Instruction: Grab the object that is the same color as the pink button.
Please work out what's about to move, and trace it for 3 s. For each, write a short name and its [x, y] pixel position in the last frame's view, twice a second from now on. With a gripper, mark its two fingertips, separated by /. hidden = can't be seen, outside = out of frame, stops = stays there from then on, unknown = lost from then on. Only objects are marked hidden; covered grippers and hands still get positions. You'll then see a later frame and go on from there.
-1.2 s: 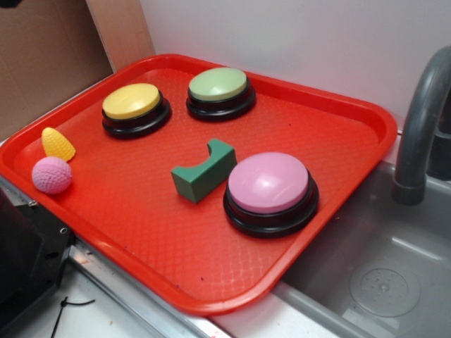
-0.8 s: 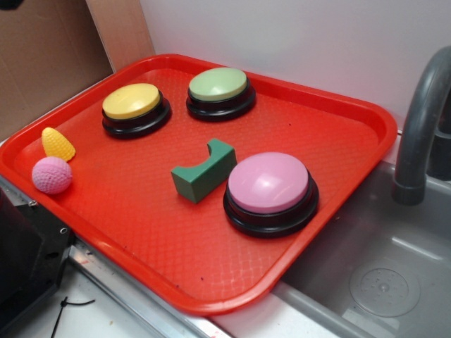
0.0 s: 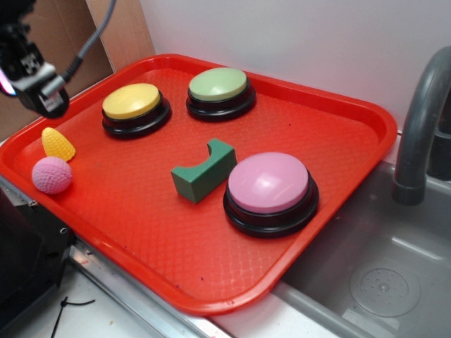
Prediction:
pink dimpled ball: [52, 175] [52, 175] [52, 175] [51, 174] [49, 174] [58, 146] [68, 118]
robot's right gripper: [23, 87]/[58, 101] [27, 140]/[69, 152] [30, 162]/[75, 172] [40, 173]/[84, 184] [42, 180]/[75, 188] [48, 170]/[74, 178] [77, 85]/[100, 90]

